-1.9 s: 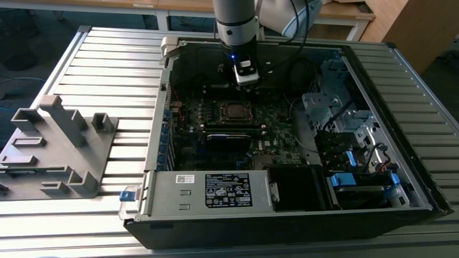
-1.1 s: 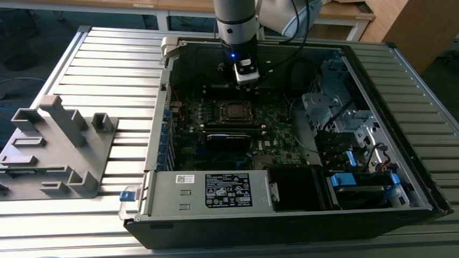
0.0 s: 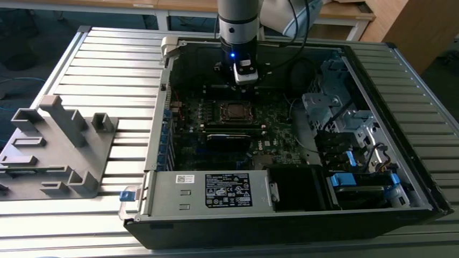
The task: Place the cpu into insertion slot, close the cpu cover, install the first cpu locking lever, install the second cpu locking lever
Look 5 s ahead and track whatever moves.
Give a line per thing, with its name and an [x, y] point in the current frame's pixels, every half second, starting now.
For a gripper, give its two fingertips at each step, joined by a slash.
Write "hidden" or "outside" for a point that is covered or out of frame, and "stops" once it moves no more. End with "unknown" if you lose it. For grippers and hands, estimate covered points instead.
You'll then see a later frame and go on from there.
gripper: [241, 97]/[241, 97] [241, 98]/[241, 98] [242, 102]/[242, 102] [242, 106]/[242, 106] [242, 106]/[242, 106] [240, 106]/[240, 106] stops

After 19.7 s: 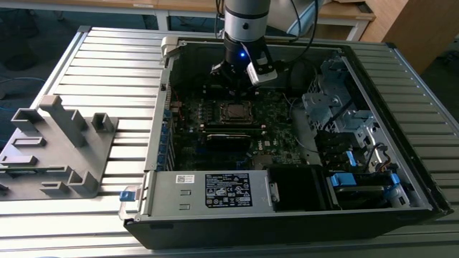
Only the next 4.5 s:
gripper: [239, 102]/[239, 102] [239, 104]/[239, 104] [240, 106]/[240, 106] [240, 109]/[240, 109] [240, 111]/[240, 111] [241, 112]/[240, 112] [239, 113]/[239, 113] [237, 113]/[237, 113] stops

